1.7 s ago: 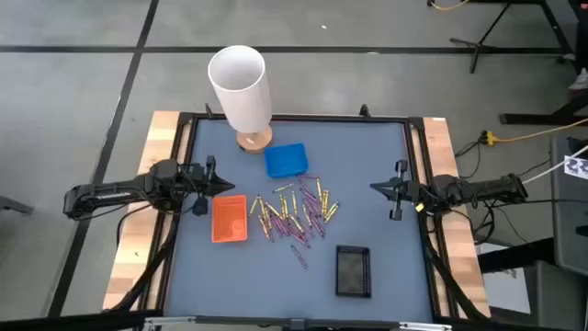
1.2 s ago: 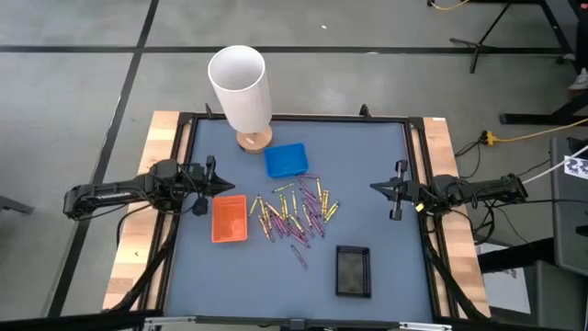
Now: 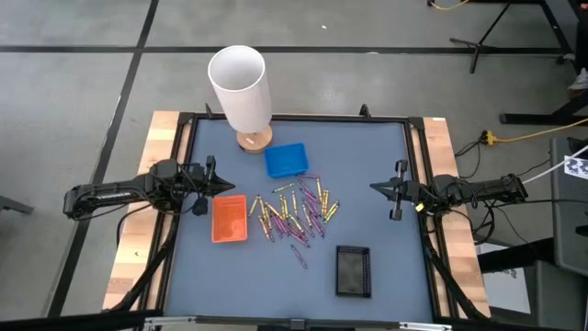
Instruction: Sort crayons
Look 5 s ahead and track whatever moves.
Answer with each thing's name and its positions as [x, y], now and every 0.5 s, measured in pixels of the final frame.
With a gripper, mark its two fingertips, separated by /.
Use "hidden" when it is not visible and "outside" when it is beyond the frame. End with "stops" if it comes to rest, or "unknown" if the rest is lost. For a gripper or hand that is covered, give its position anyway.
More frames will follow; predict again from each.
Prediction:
robot's right gripper: [370, 186]/[370, 186] [374, 186]/[374, 186] [383, 183]/[383, 174] [365, 190]/[364, 178] [338, 208]/[338, 197] [337, 215]/[335, 205] [337, 218]/[335, 209] [335, 220]/[332, 210] stops

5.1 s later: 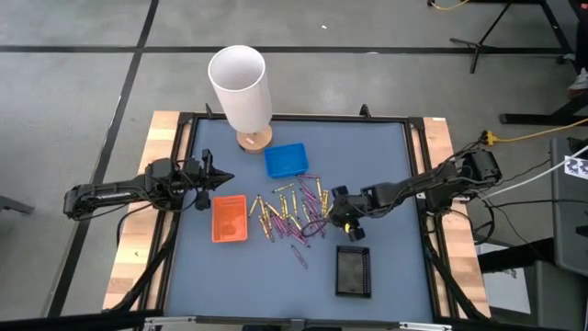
yellow crayon: [332, 213] [332, 213] [332, 214] [332, 215] [328, 216] [321, 222] [336, 252] [347, 269] [349, 272] stops
robot's right gripper: [336, 224]/[332, 215] [339, 222]/[336, 213] [338, 221]/[337, 214] [337, 218]/[337, 216] [332, 216]/[332, 214] [324, 223]/[324, 222] [343, 254]/[343, 252] [354, 270]/[354, 268] [356, 269]/[355, 266] [359, 271]/[358, 261] [358, 271]/[358, 261]

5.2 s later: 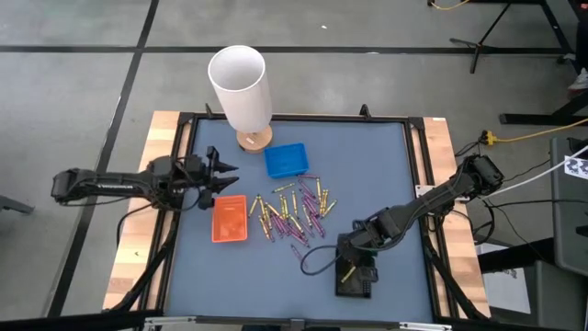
robot's left gripper: [240, 170]/[239, 179] [272, 181]/[271, 189] [289, 193]/[287, 201] [282, 202]/[280, 208] [277, 206]/[275, 210] [276, 206]/[274, 210] [277, 206]/[275, 210] [281, 211]/[279, 216] [276, 214]/[274, 219] [271, 213]/[269, 218] [271, 213]/[268, 218]
robot's right gripper: [355, 266]/[355, 257] [346, 256]/[346, 247] [340, 258]/[341, 248] stops

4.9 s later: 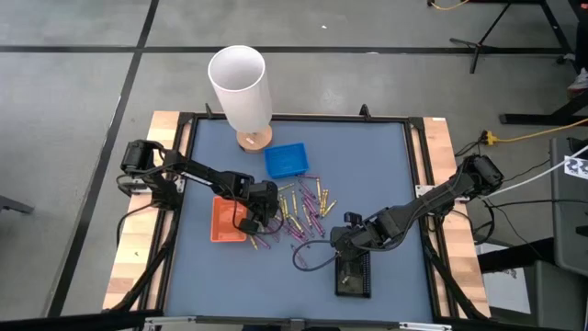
yellow crayon: [273, 217] [273, 217] [273, 217] [267, 210] [247, 205] [237, 210] [234, 215] stops
robot's left gripper: [271, 213]/[268, 218] [270, 213]/[268, 217] [269, 215]/[269, 215] [271, 209]/[271, 210] [251, 204]/[251, 204] [225, 209]/[225, 210] stops
robot's right gripper: [338, 255]/[338, 246] [338, 255]/[338, 246] [338, 255]/[338, 246] [338, 256]/[338, 246] [334, 255]/[334, 246] [322, 234]/[324, 224] [318, 229]/[321, 220] [325, 212]/[326, 203] [333, 202]/[332, 194] [332, 206]/[331, 198] [334, 208]/[333, 200]

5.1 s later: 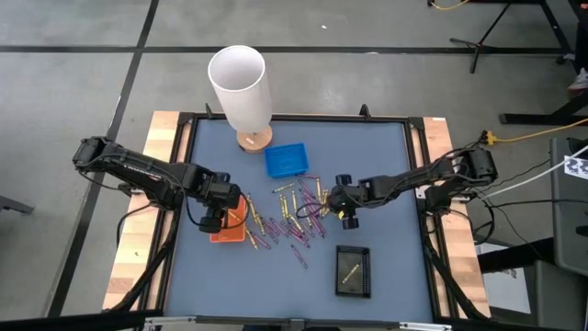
yellow crayon: [330, 209] [330, 210] [330, 213] [329, 213] [327, 213] [321, 218] [327, 243] [345, 268] [352, 277] [353, 284] [351, 286]
robot's left gripper: [228, 206]/[226, 214] [228, 206]/[226, 214] [228, 206]/[226, 214] [228, 206]/[227, 214] [233, 207]/[231, 215] [233, 207]/[231, 215] [233, 207]/[231, 215] [233, 207]/[231, 215] [233, 207]/[232, 215] [244, 208]/[242, 216] [268, 197]/[268, 206]
robot's right gripper: [334, 208]/[333, 200] [334, 216]/[333, 208] [336, 216]/[334, 208] [335, 214]/[335, 211] [332, 212]/[332, 210] [326, 216]/[326, 214] [334, 248]/[334, 246] [354, 271]/[354, 269] [357, 273]/[356, 270] [355, 272]/[353, 265] [350, 265]/[348, 258]

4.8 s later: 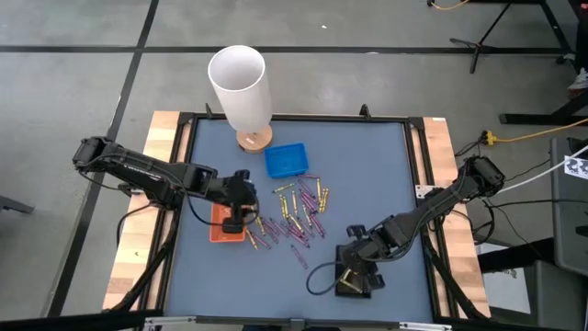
robot's left gripper: [260, 203]/[259, 212] [271, 195]/[272, 204] [274, 191]/[275, 199] [276, 185]/[278, 192] [277, 186]/[278, 193] [277, 186]/[278, 193] [277, 188]/[279, 195] [277, 190]/[278, 195] stops
robot's right gripper: [353, 270]/[351, 262] [346, 260]/[344, 252] [343, 256]/[342, 248] [343, 256]/[342, 248] [343, 256]/[342, 248] [343, 256]/[342, 248] [343, 256]/[342, 248] [341, 256]/[340, 248] [341, 256]/[340, 248] [340, 253]/[339, 245] [331, 238]/[330, 230]

